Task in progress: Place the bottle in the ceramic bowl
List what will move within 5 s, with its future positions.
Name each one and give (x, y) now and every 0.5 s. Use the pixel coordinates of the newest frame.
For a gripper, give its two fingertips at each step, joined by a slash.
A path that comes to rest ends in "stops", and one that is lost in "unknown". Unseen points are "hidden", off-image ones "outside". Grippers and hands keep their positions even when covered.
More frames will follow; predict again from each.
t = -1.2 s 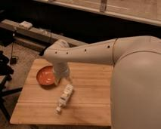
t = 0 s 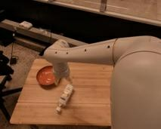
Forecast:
small white bottle: (65, 98) (65, 98) (65, 98) (65, 98) (65, 98) (65, 98) (65, 98) (65, 98) (64, 97) (64, 95) (63, 93)
robot's right gripper: (56, 85)/(72, 83) (56, 85)/(72, 83) (56, 84)/(72, 83) (56, 87)/(72, 85) (58, 92)/(73, 90) (62, 94)/(76, 94) (60, 93)/(75, 94) (59, 94)/(73, 94) (60, 95)/(74, 95) (64, 97)/(71, 96) (65, 91)/(67, 91)

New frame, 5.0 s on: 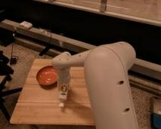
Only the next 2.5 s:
small white bottle: (63, 93) (56, 84) (52, 77) (51, 76) (50, 76) (50, 78)
robot's right gripper: (65, 91)/(67, 91) (57, 83)/(59, 83) (52, 77)/(54, 76) (48, 75)/(57, 71) (42, 75)/(57, 69) (41, 76)/(56, 70)

